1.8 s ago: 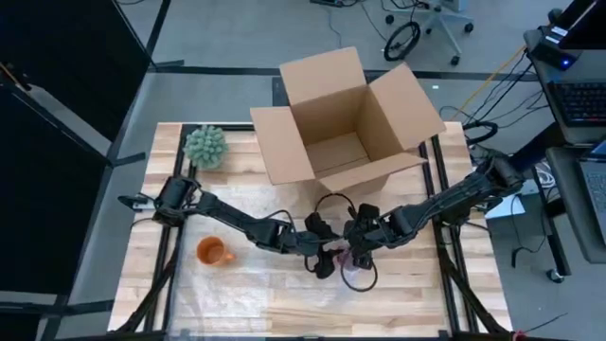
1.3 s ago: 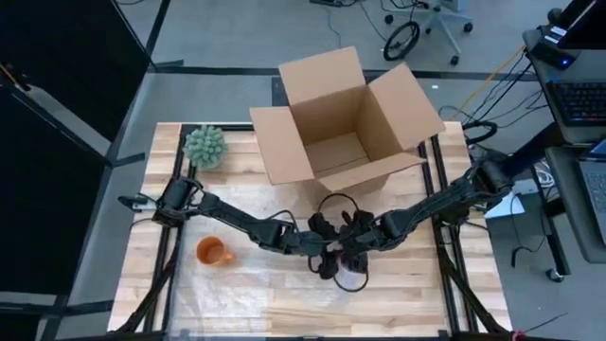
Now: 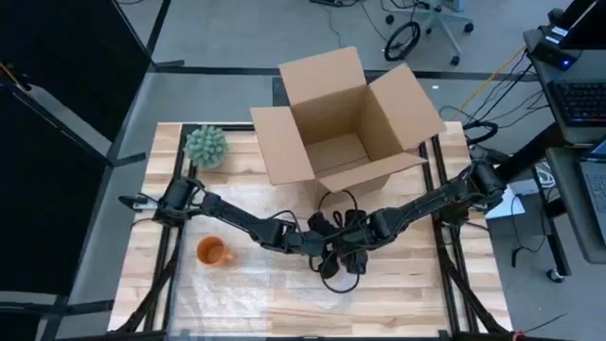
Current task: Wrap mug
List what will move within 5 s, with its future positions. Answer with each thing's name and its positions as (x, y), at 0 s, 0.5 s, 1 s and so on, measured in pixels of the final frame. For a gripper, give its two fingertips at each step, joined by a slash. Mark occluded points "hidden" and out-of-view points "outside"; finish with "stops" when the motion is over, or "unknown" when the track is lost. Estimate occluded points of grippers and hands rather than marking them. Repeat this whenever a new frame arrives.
right gripper: (332, 245)/(332, 242) (333, 245)/(333, 242) (336, 244)/(336, 240) (339, 247)/(339, 242) (343, 251)/(343, 246) (342, 253)/(342, 248) (341, 254)/(341, 248) (343, 252)/(343, 244) (345, 251)/(345, 241) (347, 249)/(347, 237) (345, 246)/(344, 234)

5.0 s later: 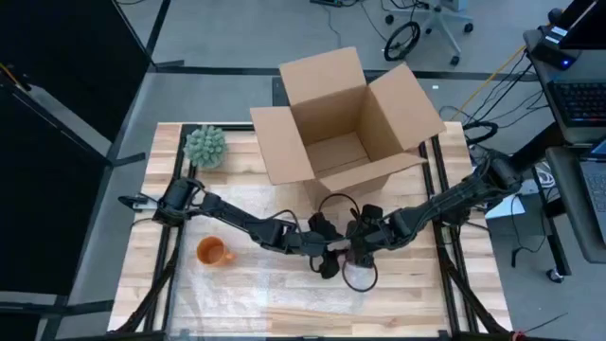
left gripper: (348, 251)/(347, 239) (348, 251)/(347, 239) (347, 251)/(346, 240) (346, 251)/(345, 241) (346, 250)/(345, 241) (345, 250)/(344, 241) (345, 250)/(344, 241) (345, 250)/(344, 242) (344, 253)/(342, 240) (332, 253)/(331, 239) (317, 257)/(317, 245)
right gripper: (345, 246)/(344, 234) (345, 247)/(344, 235) (343, 248)/(343, 237) (342, 249)/(342, 239) (341, 248)/(341, 240) (341, 248)/(341, 240) (341, 247)/(341, 240) (340, 246)/(340, 239) (353, 247)/(353, 235) (378, 255)/(379, 238) (388, 259)/(390, 241)

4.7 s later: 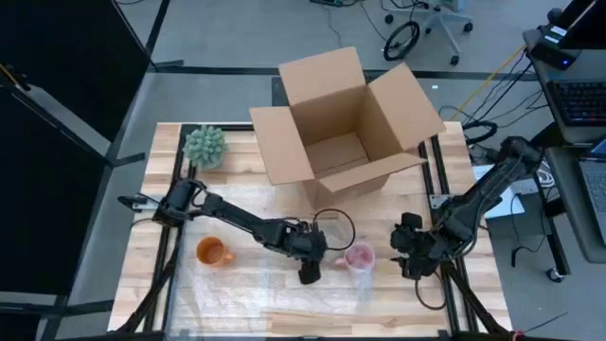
bubble wrap sheet: (329, 259) (329, 259) (329, 259) (331, 259) (344, 256) (349, 253) (353, 251) (350, 253) (342, 257) (337, 258) (336, 258)
left gripper: (325, 252)/(324, 239) (312, 260)/(313, 249) (299, 268)/(302, 259) (314, 264)/(315, 260) (336, 253)/(336, 249) (345, 249)/(345, 245) (354, 245)/(354, 241) (362, 251)/(362, 239) (358, 257)/(358, 239) (333, 257)/(333, 241) (317, 253)/(316, 238)
right gripper: (389, 260)/(391, 242) (388, 258)/(390, 240) (386, 257)/(388, 239) (383, 257)/(384, 239) (382, 258)/(383, 240) (380, 259)/(381, 241) (379, 260)/(380, 242) (374, 261)/(375, 242) stops

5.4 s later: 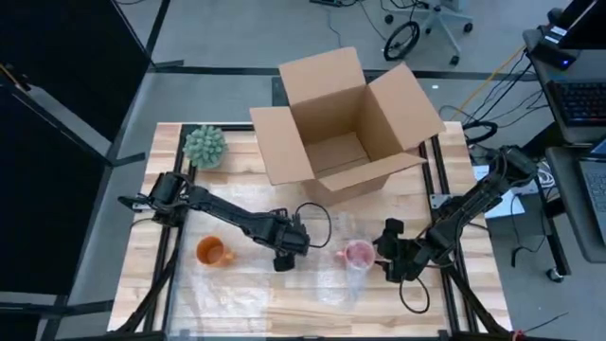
bubble wrap sheet: (334, 258) (339, 257) (348, 255) (352, 254) (348, 258) (347, 258) (344, 257) (347, 257) stops
left gripper: (304, 249)/(303, 236) (319, 244)/(319, 241) (345, 245)/(345, 242) (364, 252)/(365, 247) (372, 263)/(373, 255) (363, 263)/(364, 249) (311, 252)/(312, 236) (337, 253)/(337, 242) (340, 251)/(340, 242) (342, 249)/(342, 243) (347, 248)/(347, 244)

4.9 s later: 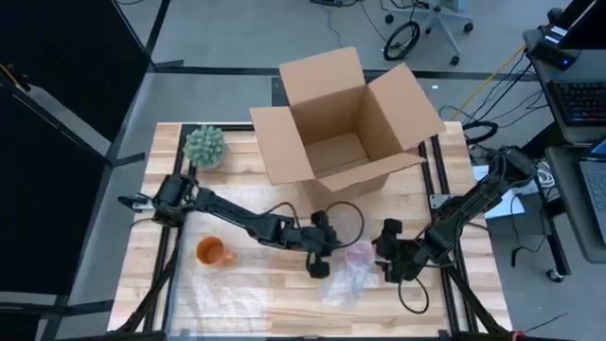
bubble wrap sheet: (348, 259) (349, 259) (349, 259) (352, 260) (356, 261) (360, 261) stops
left gripper: (345, 247)/(345, 243) (355, 251)/(355, 247) (364, 254)/(364, 251) (364, 257)/(364, 252) (357, 260)/(357, 251) (353, 261)/(353, 251) (360, 257)/(360, 251) (364, 257)/(364, 253) stops
right gripper: (373, 261)/(373, 242) (373, 261)/(373, 242) (373, 261)/(373, 242) (373, 261)/(373, 242) (373, 261)/(373, 242) (373, 261)/(373, 242) (373, 261)/(373, 242) (373, 261)/(373, 242) (373, 253)/(375, 233) (372, 242)/(377, 222) (360, 244)/(365, 226)

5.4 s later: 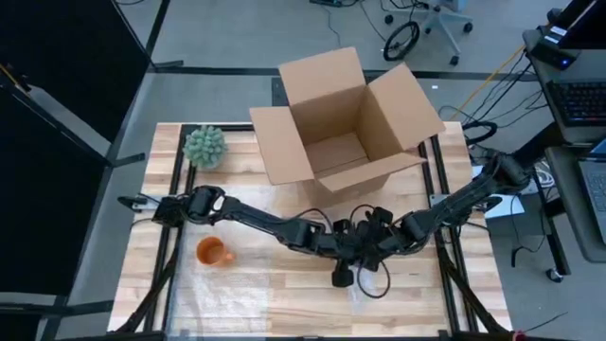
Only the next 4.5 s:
bubble wrap sheet: (365, 262) (365, 262) (365, 262) (365, 262) (364, 263) (367, 263) (371, 264) (374, 264) stops
left gripper: (366, 256)/(366, 251) (363, 256)/(363, 241) (366, 254)/(366, 239) (363, 252)/(363, 243) (363, 251)/(363, 245) (368, 252)/(368, 247) (371, 256)/(371, 251) stops
right gripper: (350, 246)/(355, 230) (354, 247)/(356, 239) (354, 247)/(356, 239) (358, 247)/(359, 239) (364, 250)/(363, 236) (369, 252)/(366, 234) (369, 252)/(366, 234) (369, 252)/(366, 234) (380, 250)/(378, 233) (386, 249)/(384, 233)

